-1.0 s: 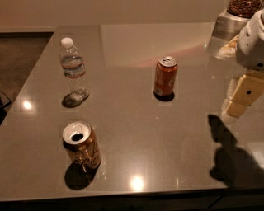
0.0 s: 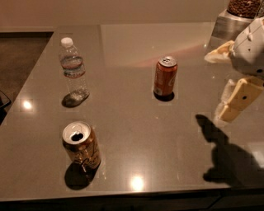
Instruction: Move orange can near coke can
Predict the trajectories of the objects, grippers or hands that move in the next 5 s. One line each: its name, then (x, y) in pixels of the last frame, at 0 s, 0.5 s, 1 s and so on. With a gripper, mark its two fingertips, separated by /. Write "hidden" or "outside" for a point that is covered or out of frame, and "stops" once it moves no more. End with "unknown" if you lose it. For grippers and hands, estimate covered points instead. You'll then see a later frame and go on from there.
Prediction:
robot gripper: (205, 58)/(218, 124) (185, 65)/(203, 134) (169, 75)/(187, 146) (151, 86)/(169, 160) (133, 97)/(151, 170) (115, 107)/(132, 180) (99, 115)/(114, 189) (84, 116)/(92, 189) (71, 120)/(74, 185) (69, 127)/(68, 176) (68, 129)/(65, 167)

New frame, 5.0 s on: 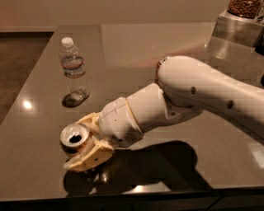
orange soda can: (80, 147) (86, 136) (96, 118) (120, 99) (139, 92) (150, 89) (157, 87) (165, 90) (172, 91) (176, 92) (179, 93)
robot gripper: (68, 129)/(65, 167) (74, 118)/(69, 154) (86, 100)/(78, 133) (113, 82)/(102, 110) (134, 74)/(121, 99) (147, 72)/(133, 93) (156, 70)/(139, 89) (164, 73)/(147, 90) (172, 76)/(155, 90) (176, 76)/(158, 90) (179, 77)/(160, 92)

